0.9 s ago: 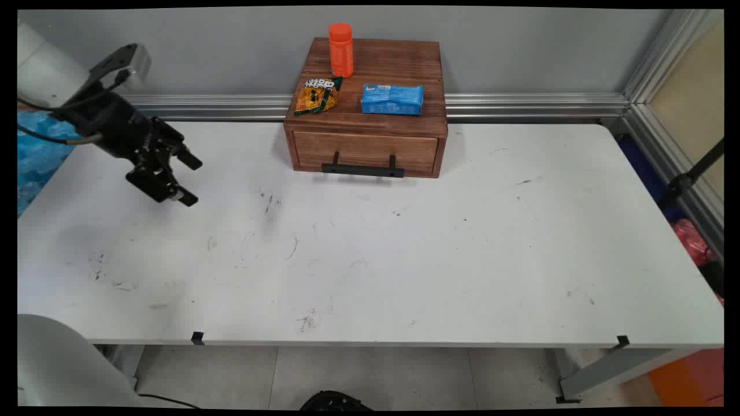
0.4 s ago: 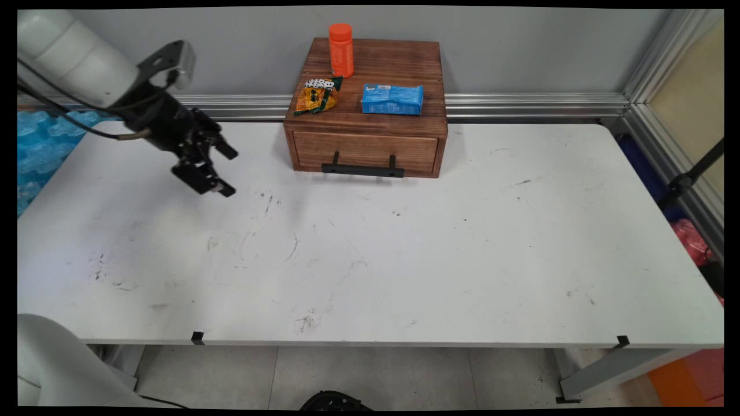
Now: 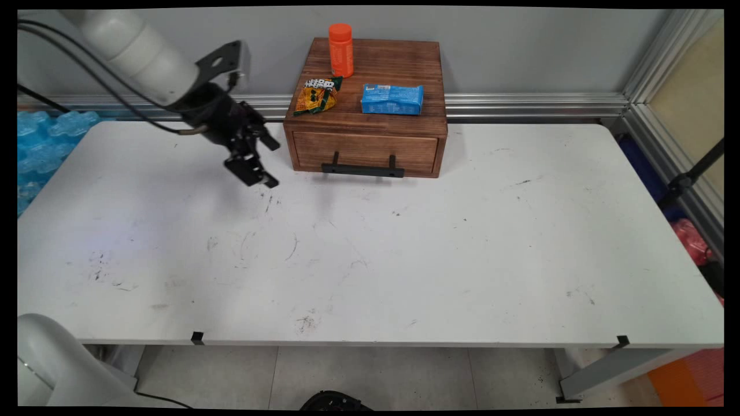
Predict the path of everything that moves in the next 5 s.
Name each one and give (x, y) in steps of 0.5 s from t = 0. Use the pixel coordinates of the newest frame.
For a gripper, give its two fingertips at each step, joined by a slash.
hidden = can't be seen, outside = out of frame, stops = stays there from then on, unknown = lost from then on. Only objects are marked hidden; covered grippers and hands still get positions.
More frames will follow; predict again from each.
black robot gripper: (277, 148)/(275, 185) (311, 140)/(313, 177) (333, 141)/(336, 178) (348, 146)/(349, 184) (351, 151)/(351, 189) (354, 155)/(353, 192) (356, 159)/(354, 196) (355, 167)/(355, 204) (354, 174)/(354, 212) (355, 178)/(356, 215) (357, 183)/(358, 220)

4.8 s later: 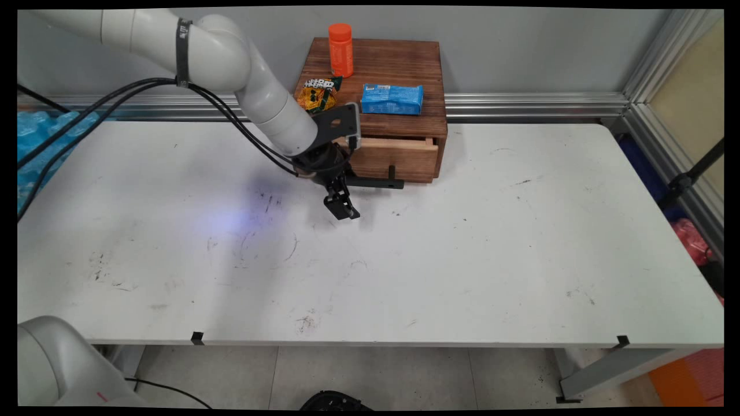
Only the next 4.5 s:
wooden drawer with black handle: (368, 126) (367, 133) (367, 140) (367, 150) (366, 159) (365, 168) (365, 177) (364, 185) (363, 194) (362, 201)
black robot gripper: (356, 179)/(357, 216) (357, 189)/(359, 227) (358, 198)/(360, 237) (359, 210)/(363, 251) (359, 222)/(363, 265) (358, 235)/(362, 279) (356, 247)/(359, 292) (353, 259)/(355, 305) (350, 271)/(352, 317) (349, 280)/(351, 328)

